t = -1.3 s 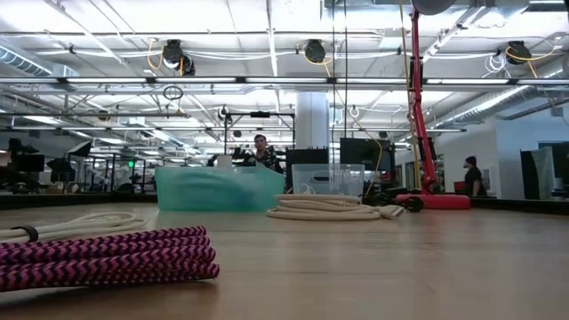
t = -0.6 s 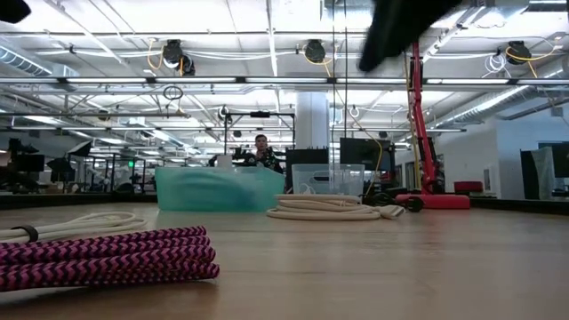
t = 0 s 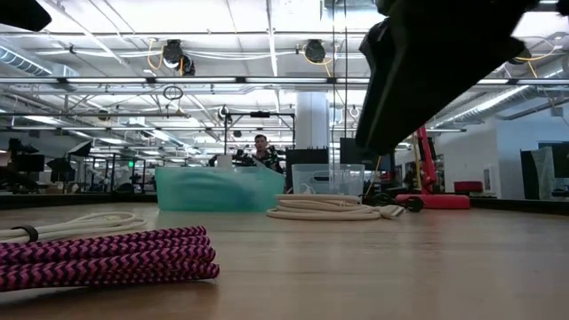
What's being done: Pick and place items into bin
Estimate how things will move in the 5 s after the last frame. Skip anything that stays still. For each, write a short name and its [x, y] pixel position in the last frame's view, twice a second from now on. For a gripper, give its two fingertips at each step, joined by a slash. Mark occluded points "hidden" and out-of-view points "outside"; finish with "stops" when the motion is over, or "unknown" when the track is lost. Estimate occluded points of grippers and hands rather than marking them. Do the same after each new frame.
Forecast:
beige coiled cable: [331, 207] [331, 207] [331, 207] [331, 207] [332, 208] [335, 208] [341, 207] [345, 175] [269, 112] [235, 127] [224, 161]
robot's left gripper: [41, 19]/outside [40, 18]/outside [24, 12]/outside [19, 9]/outside [21, 8]/outside [22, 6]/outside [26, 3]/outside outside outside [130, 14]/outside [136, 48]/[134, 39]
robot's right gripper: [369, 136]/[359, 133] [305, 118]/[307, 114] [292, 121]/[292, 123] [308, 175]/[310, 178] [329, 210]/[329, 213] [348, 227]/[343, 228] [375, 245]/[371, 240] [335, 176]/[335, 176] [248, 88]/[249, 89] [194, 98]/[195, 99] [208, 161]/[208, 161]

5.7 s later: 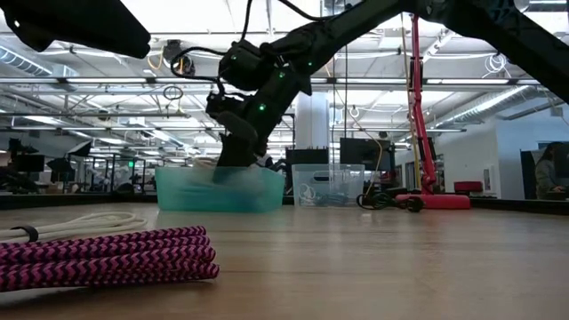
robot's left gripper: [149, 51]/[150, 42] [146, 56]/[146, 47] [113, 89]/[109, 81] [58, 168]/[54, 166] [97, 169]/[95, 163] [155, 54]/[138, 43] [84, 105]/[86, 107] outside [75, 132]/[72, 130] [111, 137]/[119, 131] outside
robot's right gripper: [216, 173]/[219, 174] [214, 135]/[221, 136] [224, 49]/[229, 58] outside [390, 4]/[376, 29] [395, 24]/[382, 49] [414, 18]/[397, 46] [427, 10]/[406, 39] [415, 15]/[396, 42] stops

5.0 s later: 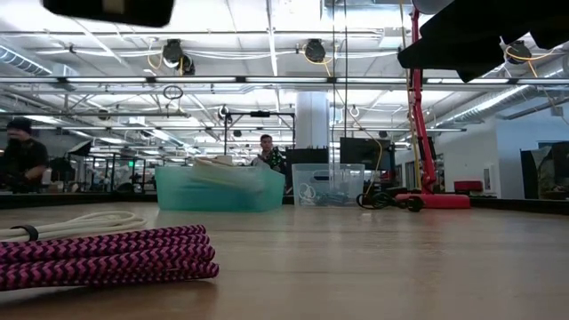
white cable with black strap: [64, 228] [64, 228] [64, 228] [64, 228] [64, 228] [64, 228] [64, 228] [64, 228] [73, 225] [184, 124] [275, 84]
robot's left gripper: outside outside outside outside [54, 101]/[54, 99] [56, 126]/[74, 84] [32, 211]/[50, 197] [44, 215]/[51, 233] [44, 228]/[47, 237] [191, 104]/[191, 104] [316, 60]/[316, 60]
robot's right gripper: [416, 17]/[398, 45] [417, 20]/[399, 47] [418, 22]/[399, 48] [411, 23]/[395, 49] [414, 27]/[396, 52] [415, 30]/[398, 54] [414, 30]/[397, 55] [414, 30]/[397, 55] [414, 30]/[397, 55] [414, 30]/[397, 55] [411, 86]/[406, 99]

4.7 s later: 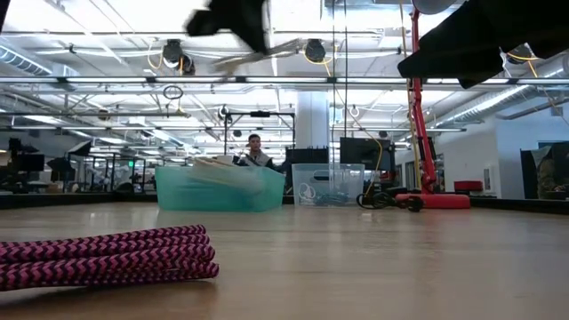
white cable with black strap: [254, 58] [289, 102] [323, 147] [308, 163] [303, 170] [306, 183] [307, 189] stops
robot's left gripper: [262, 59]/[263, 59] [328, 88]/[328, 88] [324, 133]/[324, 133] [305, 154]/[305, 154] [300, 158]/[300, 158] [296, 161]/[305, 155] [304, 140]/[314, 129] [294, 82]/[304, 66] outside outside outside
robot's right gripper: [415, 30]/[398, 55] [407, 118]/[409, 125] [412, 127]/[411, 131] [419, 124]/[416, 129] [417, 121]/[415, 127] [417, 122]/[415, 127] [418, 123]/[415, 127] [418, 123]/[415, 127] [414, 116]/[412, 122] stops

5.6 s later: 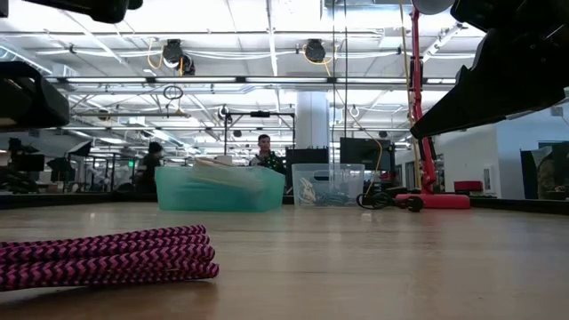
pink and black braided cable: [108, 259] [229, 57] [322, 37] [345, 122] [313, 166] [311, 175] [317, 192] stops
robot's left gripper: outside [229, 80]/[230, 77] [329, 34]/[330, 32] [346, 116]/[347, 115] [311, 157]/[312, 157] [308, 163]/[309, 163] [309, 161]/[318, 155] [332, 69]/[338, 59] outside outside outside
robot's right gripper: [413, 116]/[411, 122] [413, 115]/[410, 121] [413, 115]/[410, 121] [409, 117]/[407, 122] [408, 117]/[406, 121] [403, 107]/[400, 112] [403, 107]/[400, 112] [404, 107]/[401, 112] [376, 38]/[375, 60] [530, 29]/[481, 69] outside

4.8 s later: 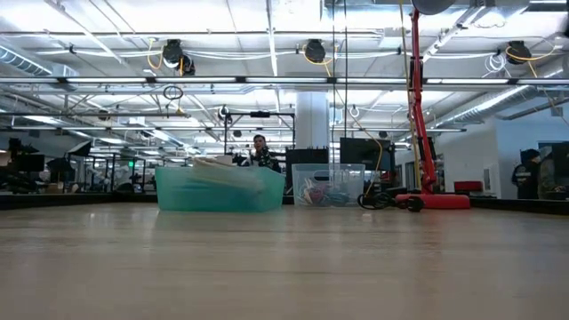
beige coiled cable: hidden hidden hidden hidden hidden [430, 133] [347, 117] [276, 99] [278, 70] [370, 30] [420, 22]
robot's left gripper: outside outside outside outside outside outside outside outside outside [84, 22]/[98, 12] outside
robot's right gripper: outside outside outside outside outside [378, 110]/[378, 109] [272, 71]/[274, 72] [258, 81]/[260, 83] [258, 57]/[257, 57] outside [476, 44]/[467, 40]

